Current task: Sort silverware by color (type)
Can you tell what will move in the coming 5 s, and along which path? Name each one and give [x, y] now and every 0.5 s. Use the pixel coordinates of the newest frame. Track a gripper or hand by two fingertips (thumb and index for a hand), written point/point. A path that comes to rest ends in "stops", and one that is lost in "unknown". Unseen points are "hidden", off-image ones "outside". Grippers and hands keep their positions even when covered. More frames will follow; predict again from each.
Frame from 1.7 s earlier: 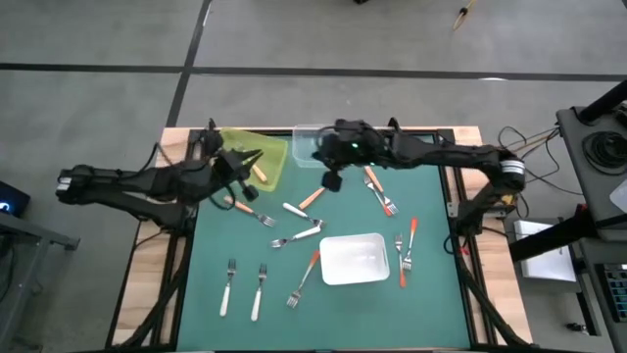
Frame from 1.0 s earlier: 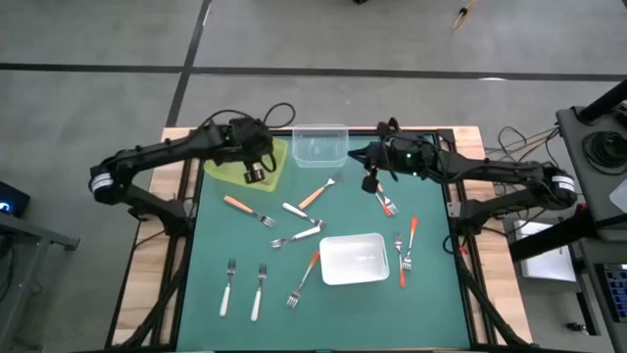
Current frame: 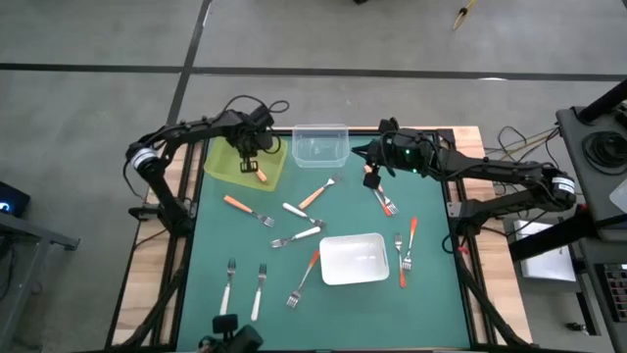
fork with light orange handle: [252, 164] [252, 164] [252, 164] [252, 164] [252, 164] [252, 164] [248, 168] [243, 173] [239, 177] stops
robot's left gripper: [250, 152]/[250, 152] [252, 149]/[252, 149] [250, 148]/[250, 148] [250, 149]/[250, 149] [249, 153]/[249, 153] [247, 158]/[247, 158] [240, 167]/[240, 167] [236, 169]/[236, 169] [233, 176]/[233, 176] [241, 166]/[241, 166] [272, 160]/[272, 160]
robot's right gripper: [352, 150]/[352, 149] [351, 149]/[351, 149] [351, 149]/[351, 149] [351, 149]/[351, 149] [351, 149]/[351, 149] [351, 149]/[351, 149] [351, 149]/[351, 149] [351, 148]/[351, 148] [351, 148]/[351, 148] [351, 149]/[351, 148] [360, 164]/[360, 164]

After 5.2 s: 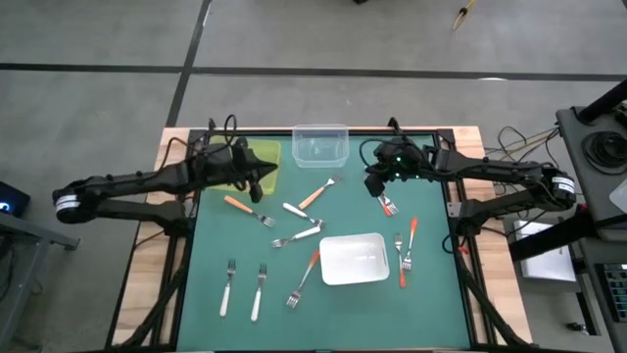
robot's left gripper: [277, 166]/[277, 166] [281, 171]/[281, 171] [284, 173]/[284, 173] [287, 176]/[287, 176] [289, 177]/[289, 177] [297, 180]/[297, 180] [311, 190]/[311, 190] [312, 195]/[312, 195] [305, 210]/[305, 210] [283, 222]/[283, 222] [268, 240]/[268, 240]
robot's right gripper: [366, 170]/[366, 170] [376, 178]/[377, 178] [378, 177]/[378, 177] [381, 180]/[381, 180] [382, 178]/[382, 178] [383, 174]/[384, 174] [383, 169]/[384, 169] [380, 166]/[380, 166] stops

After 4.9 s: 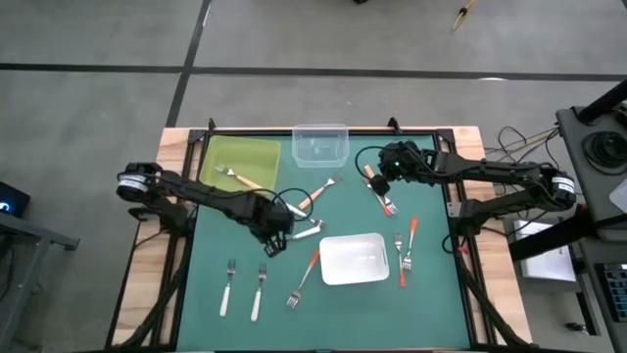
robot's left gripper: [267, 234]/[267, 234] [284, 236]/[284, 238] [295, 235]/[297, 245] [301, 230]/[303, 242] [302, 228]/[304, 239] [302, 232]/[303, 238] [302, 234]/[303, 235] [297, 226]/[297, 227] [293, 225]/[293, 225] [291, 225]/[291, 225] [291, 225]/[292, 232]
robot's right gripper: [378, 165]/[378, 165] [375, 163]/[375, 163] [375, 162]/[375, 162] [375, 162]/[375, 162] [375, 162]/[375, 162] [374, 162]/[375, 162] [374, 162]/[375, 162] [360, 118]/[360, 117] [366, 136]/[366, 136] [368, 143]/[368, 143] [374, 151]/[374, 150]

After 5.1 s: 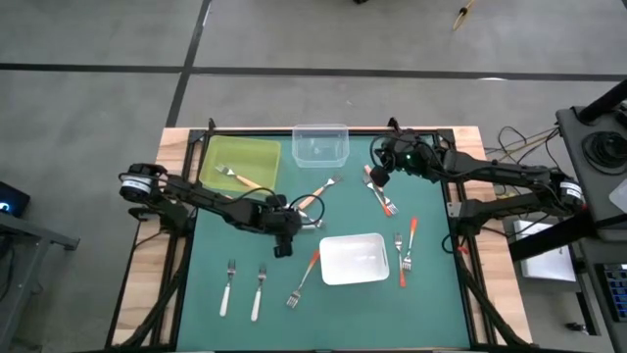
fork with white handle: [290, 227] [292, 227] [291, 223] [289, 219] [291, 210] [304, 173] [311, 140] [315, 132] stops
robot's left gripper: [293, 223]/[295, 233] [299, 221]/[301, 232] [297, 228]/[297, 230] [294, 223]/[294, 224] [297, 211]/[297, 212] [313, 169]/[313, 170] [323, 129]/[324, 130] [326, 121]/[326, 122] [323, 128]/[323, 129] [325, 136]/[325, 136] [327, 135]/[327, 136]

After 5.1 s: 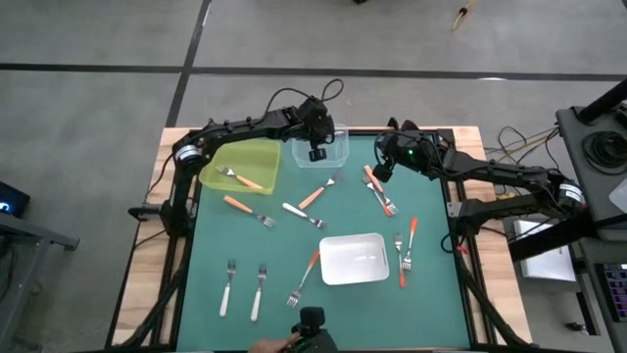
fork with white handle: [317, 135] [317, 136] [317, 136] [317, 136] [318, 137] [318, 138] [323, 146] stops
human hand: [289, 350]/[300, 333] [289, 350]/[299, 332] [289, 350]/[299, 331] [289, 350]/[299, 331] [289, 350]/[298, 329] [289, 350]/[298, 325] [288, 350]/[298, 325] [291, 349]/[302, 330] [293, 344]/[307, 323] [293, 337]/[305, 318] [292, 336]/[302, 319]
robot's left gripper: [327, 135]/[327, 137] [326, 136]/[326, 138] [326, 135]/[326, 138] [326, 135]/[326, 138] [325, 134]/[327, 139] [325, 130]/[328, 141] [326, 125]/[329, 138] [325, 140]/[324, 153] [332, 132]/[330, 144] [328, 134]/[327, 142] [324, 148]/[322, 154]

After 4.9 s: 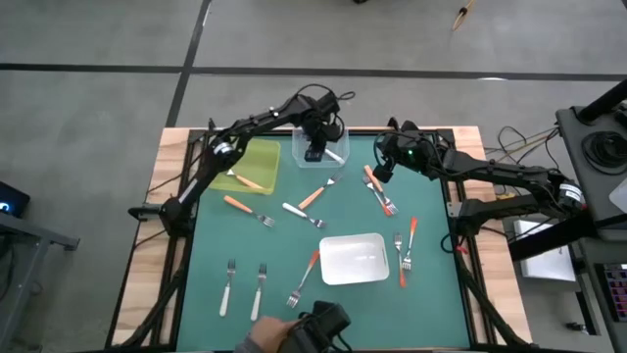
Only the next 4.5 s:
human hand: [292, 336]/[302, 320] [291, 335]/[301, 319] [290, 335]/[299, 319] [288, 335]/[297, 319] [287, 335]/[295, 319] [285, 336]/[293, 320] [282, 338]/[290, 323] [279, 342]/[288, 327] [278, 349]/[287, 336] outside

